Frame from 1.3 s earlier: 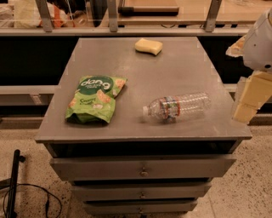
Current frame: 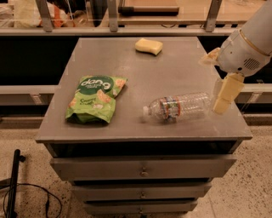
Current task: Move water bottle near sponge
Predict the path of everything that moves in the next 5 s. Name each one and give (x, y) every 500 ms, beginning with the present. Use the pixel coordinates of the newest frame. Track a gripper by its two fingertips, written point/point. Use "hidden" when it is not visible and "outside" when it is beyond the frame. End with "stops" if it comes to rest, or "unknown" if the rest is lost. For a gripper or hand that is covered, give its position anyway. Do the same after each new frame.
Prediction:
clear plastic water bottle: (178, 107) (178, 107) (178, 107) (178, 107) (178, 107) (178, 98) (184, 85) (192, 80) (195, 72) (197, 62) (198, 58)
robot gripper with yellow fingers: (199, 62)/(216, 117) (189, 69)/(206, 121) (186, 74)/(203, 123) (186, 79)/(202, 124) (186, 89)/(196, 119) (188, 85)/(195, 108) (198, 77)/(198, 97) (206, 78)/(202, 95) (207, 75)/(201, 90) (206, 68)/(199, 82) (206, 64)/(200, 78)

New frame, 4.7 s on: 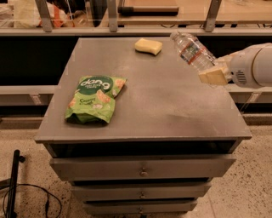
clear plastic water bottle: (198, 58) (199, 56) (201, 50) (206, 39) (215, 33) (203, 33) (189, 34) (185, 34) (182, 36) (181, 39) (182, 41)
robot gripper with yellow fingers: (206, 64)/(200, 78) (206, 63)/(200, 76) (207, 57)/(200, 69) (211, 48)/(204, 57) (218, 42)/(211, 50) (206, 42)/(199, 50) (194, 42)/(187, 49) (190, 42)/(182, 49) (188, 42)/(180, 49) (188, 43)/(179, 51) (188, 45)/(180, 52)

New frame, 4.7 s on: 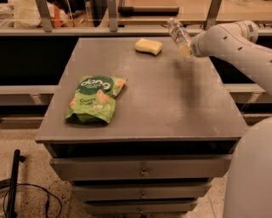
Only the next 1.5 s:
clear plastic water bottle: (181, 40) (182, 42) (184, 43) (184, 45)

